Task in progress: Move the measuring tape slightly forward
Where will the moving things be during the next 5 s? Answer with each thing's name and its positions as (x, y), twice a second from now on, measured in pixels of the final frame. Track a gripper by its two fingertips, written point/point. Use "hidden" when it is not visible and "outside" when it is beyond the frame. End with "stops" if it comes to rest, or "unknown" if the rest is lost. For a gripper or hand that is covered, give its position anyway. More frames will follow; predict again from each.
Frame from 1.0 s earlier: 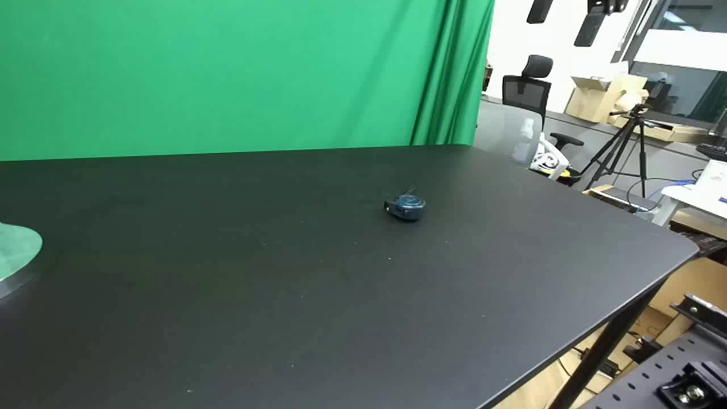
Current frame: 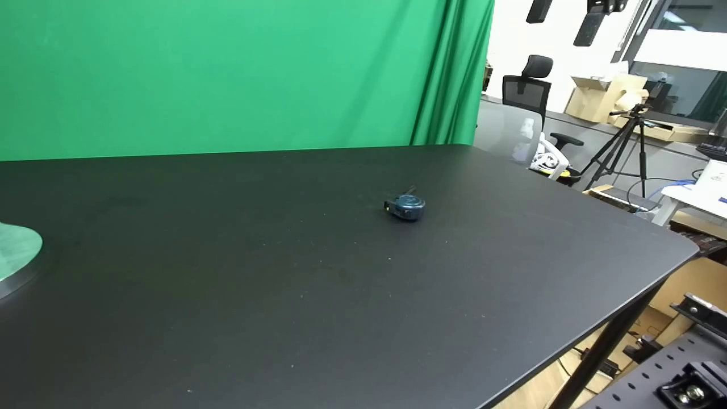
blue measuring tape: (407, 207) (407, 207) (407, 207) (407, 207) (407, 207) (407, 207) (407, 207) (398, 203) (382, 195) (369, 191) (365, 198)
gripper: (580, 43)/(537, 22) (533, 65)/(496, 62) (464, 116)/(438, 125) (437, 159)/(417, 169) (423, 177)/(402, 191) (419, 190)/(395, 204) (419, 200)/(397, 211) (412, 202)/(392, 210) (390, 190)/(366, 195) (380, 187)/(355, 194) (376, 193)/(351, 202)

